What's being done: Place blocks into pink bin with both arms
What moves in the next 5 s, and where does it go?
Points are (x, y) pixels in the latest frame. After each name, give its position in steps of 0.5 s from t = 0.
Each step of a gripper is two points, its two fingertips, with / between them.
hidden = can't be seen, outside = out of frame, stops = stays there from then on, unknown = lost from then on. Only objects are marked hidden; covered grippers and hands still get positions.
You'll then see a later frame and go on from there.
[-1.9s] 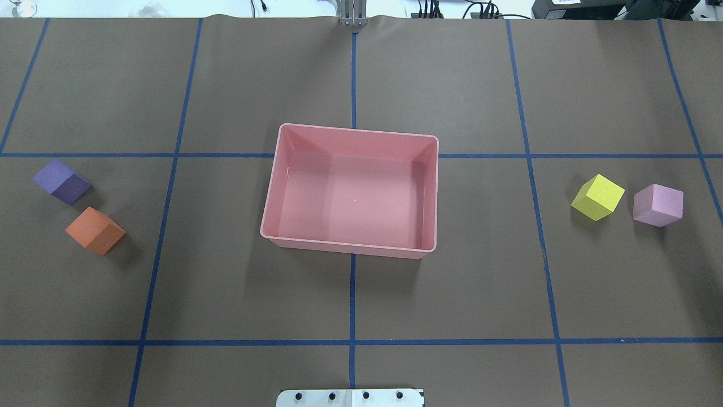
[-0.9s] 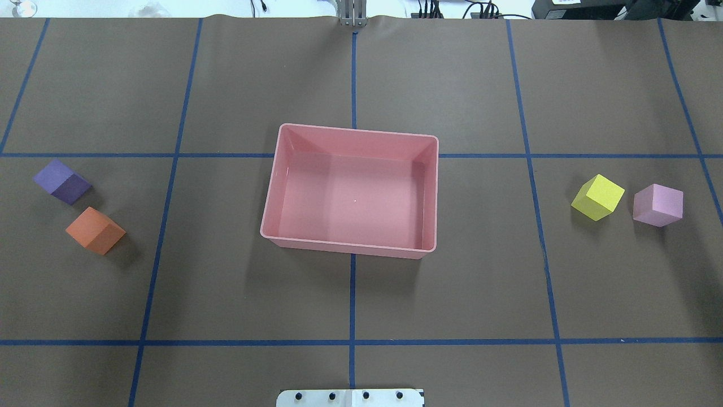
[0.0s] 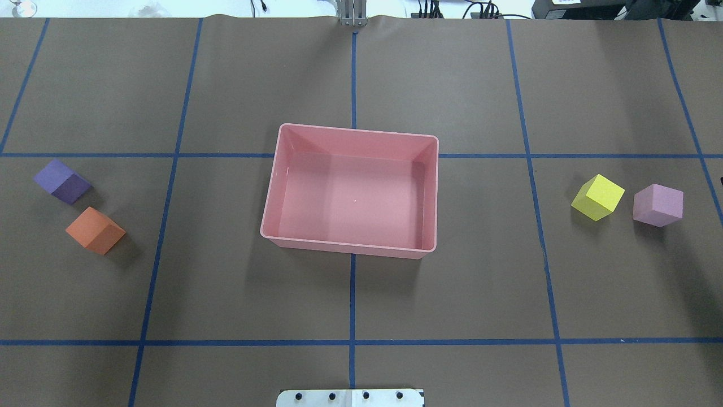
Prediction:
pink block: (657, 206) (657, 206) (657, 206) (657, 206) (657, 206) (637, 192) (608, 172) (578, 152) (469, 164) (404, 193) (390, 205)
robot's left gripper: outside outside outside outside outside outside outside outside/(12, 193) (31, 220)/(77, 199) (36, 224)/(81, 201) (47, 224)/(90, 199)
robot's right gripper: (722, 184)/outside (676, 181)/(719, 188) (648, 187)/(689, 196) (645, 192)/(684, 200) (642, 200)/(682, 207) (647, 202)/(674, 207) (638, 182)/(664, 187) (594, 141)/(621, 151) (455, 152)/(481, 167) (388, 184)/(414, 196) (378, 198)/(405, 206)

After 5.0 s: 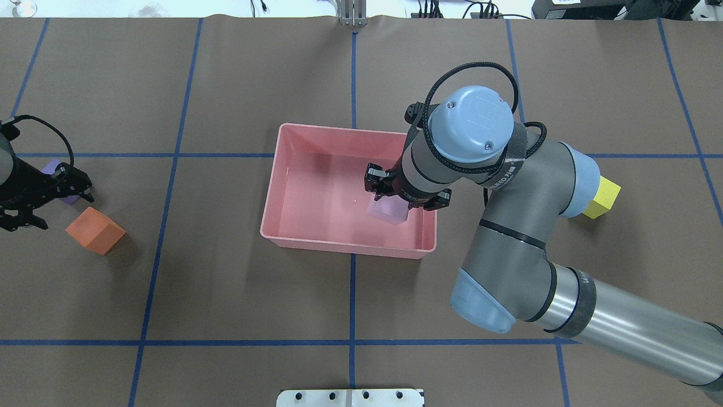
pink block: (390, 205) (392, 203) (403, 192) stops
orange block: (96, 231) (96, 231) (96, 231) (96, 231) (104, 230) (207, 184) (269, 181) (307, 192) (330, 203) (334, 215) (332, 220)
robot's left gripper: (47, 224)/(90, 199) (62, 231)/(104, 206) (73, 241)/(114, 216) (76, 244)/(113, 221) (114, 229)/(140, 213) (196, 189)/(224, 171) (277, 189)/(307, 173) (307, 197)/(335, 183) (319, 212)/(345, 200) (322, 217)/(349, 206) (318, 221)/(356, 205)
robot's right gripper: (378, 198)/(405, 206) (372, 196)/(408, 206) (365, 191)/(409, 205) (388, 167)/(433, 183) (480, 135)/(524, 154) (567, 137)/(613, 148) (587, 147)/(633, 158) (590, 159)/(634, 174) (580, 172)/(623, 188) (579, 179)/(621, 196) (579, 187)/(621, 203)

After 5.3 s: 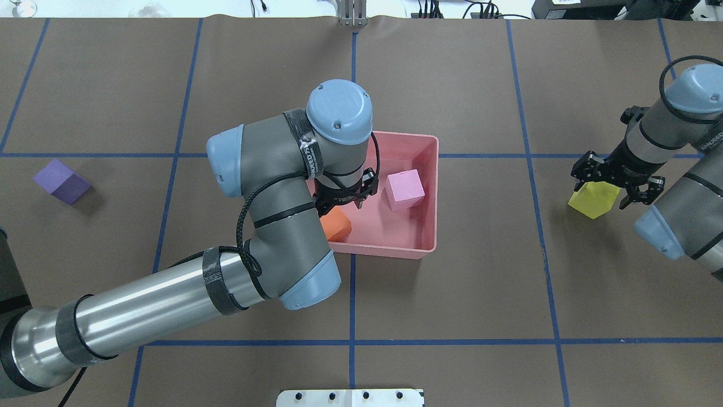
yellow block: (594, 196) (590, 189) (537, 170) (438, 174) (394, 202) (383, 215) (377, 224) (383, 225) stops
purple block: (62, 181) (62, 181) (62, 181) (62, 181) hidden hidden (62, 181) (62, 181) (62, 181) (111, 153) (166, 123)
robot's left gripper: (318, 221)/(357, 204) (320, 214)/(360, 197) (282, 190)/(326, 177) (164, 165)/(210, 158) (90, 147)/(137, 143) (51, 153)/(100, 146) (42, 172)/(86, 156) (32, 181)/(74, 163) (35, 184)/(75, 165) (56, 175)/(83, 160) (130, 129)/(152, 110)
robot's right gripper: (577, 190)/(618, 206) (573, 186)/(600, 197) (526, 141)/(555, 156) (410, 172)/(438, 190) (365, 210)/(390, 225) (364, 217)/(388, 231) (356, 207)/(395, 229) (356, 201)/(396, 224) (357, 192)/(398, 216) (395, 172)/(437, 197) (484, 152)/(527, 173)

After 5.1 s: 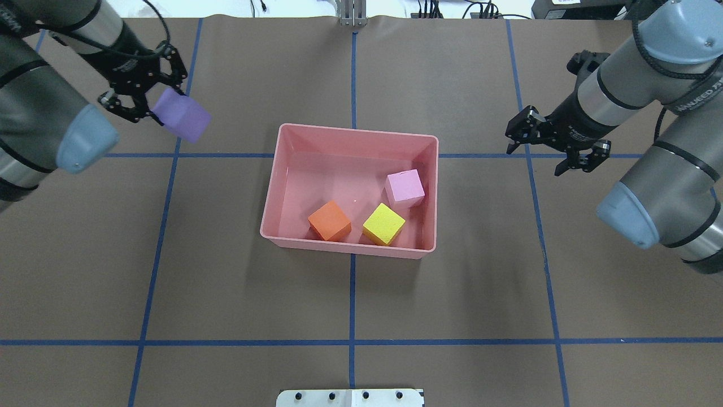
purple block: (181, 114) (240, 133) (299, 153) (340, 170) (337, 177) stops
robot's left gripper: (163, 124)/(186, 103) (287, 160)/(310, 141) (324, 168)/(345, 152) (324, 173)/(345, 157) (317, 173)/(354, 148) (210, 199)/(257, 186) (52, 171)/(103, 174) outside outside outside outside
robot's right gripper: (506, 152)/(550, 172) (547, 163)/(592, 179) (551, 166)/(595, 181) (550, 166)/(595, 181) (555, 160)/(599, 175) (620, 153)/(667, 161) (709, 149)/outside outside outside outside outside

